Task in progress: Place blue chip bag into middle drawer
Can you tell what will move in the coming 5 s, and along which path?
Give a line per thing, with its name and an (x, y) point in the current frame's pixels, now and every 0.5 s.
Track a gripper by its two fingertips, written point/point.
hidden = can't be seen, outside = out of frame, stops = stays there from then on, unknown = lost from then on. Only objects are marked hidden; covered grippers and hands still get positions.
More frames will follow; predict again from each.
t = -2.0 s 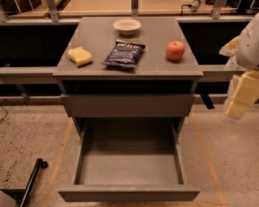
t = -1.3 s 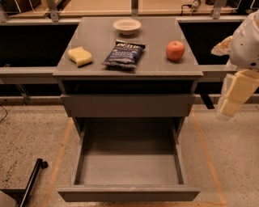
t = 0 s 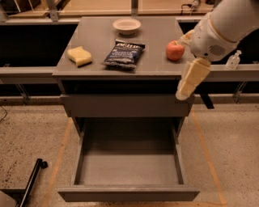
blue chip bag: (125, 55) (125, 55) (125, 55) (125, 55) (125, 55) (125, 55) (123, 54) (119, 54) (116, 54) (119, 54) (127, 57)
robot gripper: (180, 97)/(177, 42) (167, 84)/(167, 33) (164, 86)/(166, 38) (156, 86)/(162, 43) (147, 78)/(154, 40) (138, 71)/(146, 37) (128, 69)/(137, 38) (121, 70)/(128, 43) (117, 67)/(121, 49) (121, 61)/(124, 51) (129, 59)/(131, 55)

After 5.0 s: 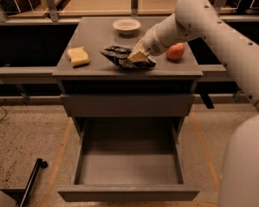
blue chip bag: (127, 57) (140, 64) (151, 77) (153, 105) (152, 123) (145, 132) (140, 146) (138, 153) (137, 156) (142, 157) (145, 159)
robot gripper: (129, 59)/(131, 55) (141, 64)/(143, 60) (153, 76)/(155, 72) (155, 103)/(156, 99) (154, 120)/(155, 116) (146, 129)/(148, 126) (142, 144)/(143, 141) (142, 151)/(143, 148) (140, 154)/(142, 151) (144, 154)/(145, 152) (147, 156)/(149, 153)

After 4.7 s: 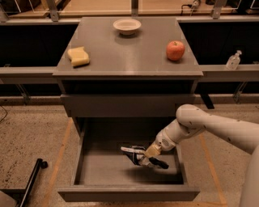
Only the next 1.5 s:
blue chip bag: (144, 157) (146, 159) (145, 165) (142, 171)
robot gripper: (146, 155)/(147, 152) (148, 156)/(149, 154) (148, 159)/(150, 155) (147, 161)/(150, 156)

